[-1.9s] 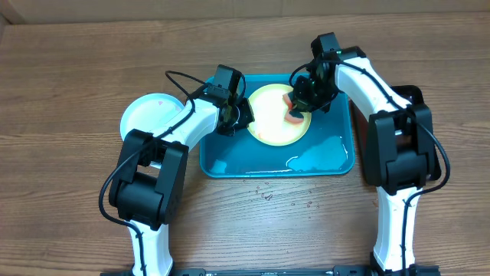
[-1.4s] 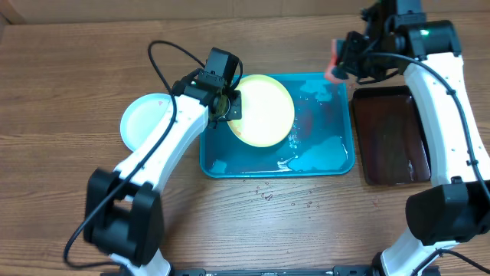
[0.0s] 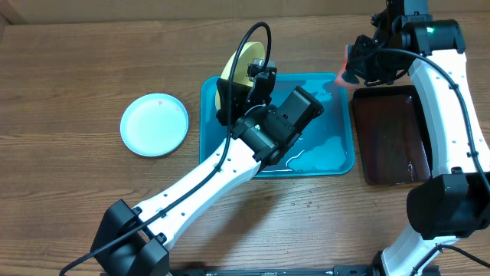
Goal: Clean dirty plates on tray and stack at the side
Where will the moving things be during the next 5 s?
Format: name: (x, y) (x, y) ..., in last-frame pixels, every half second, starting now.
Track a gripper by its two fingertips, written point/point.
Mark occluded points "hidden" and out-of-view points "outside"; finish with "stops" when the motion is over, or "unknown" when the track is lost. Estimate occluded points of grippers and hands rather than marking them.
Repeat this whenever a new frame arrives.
yellow plate: (240, 76) (219, 87) (195, 99) (159, 113) (152, 122) (158, 122) stops
red and dark green sponge: (347, 68) (347, 69) (347, 69) (347, 70) (348, 70) (369, 80) (390, 105) (388, 132) stops
robot's left gripper: (219, 82)/(219, 82) (221, 96)/(221, 96) (149, 109)/(149, 109) (123, 144)/(123, 144) (130, 149)/(142, 138) (147, 127)/(176, 116) (178, 114)/(215, 115) (189, 110)/(227, 114) stops
robot's right gripper: (349, 69)/(349, 69) (349, 71)/(349, 71) (349, 71)/(349, 71) (349, 71)/(349, 71) (349, 72)/(349, 72) (357, 77)/(357, 77) (400, 92)/(400, 93) (391, 129)/(392, 129) (384, 106)/(405, 119) (420, 72)/(463, 98) (441, 88)/outside

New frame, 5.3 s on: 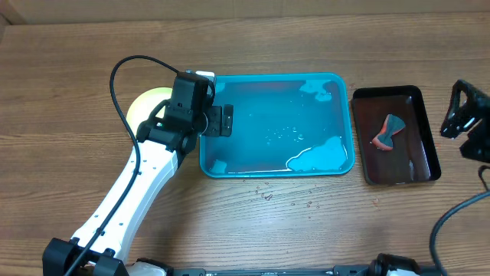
robot's left gripper: (189, 110)/(227, 113) (189, 110)/(227, 113) (189, 110)/(227, 114) (189, 110)/(227, 114) (189, 110)/(227, 114) (189, 110)/(227, 113) (151, 92)/(194, 93) (119, 147)/(161, 141) (125, 166)/(165, 160) stops
robot's right gripper: (455, 84)/outside (394, 132)/(439, 136) (366, 150)/(405, 149) (360, 154)/(398, 153) stops

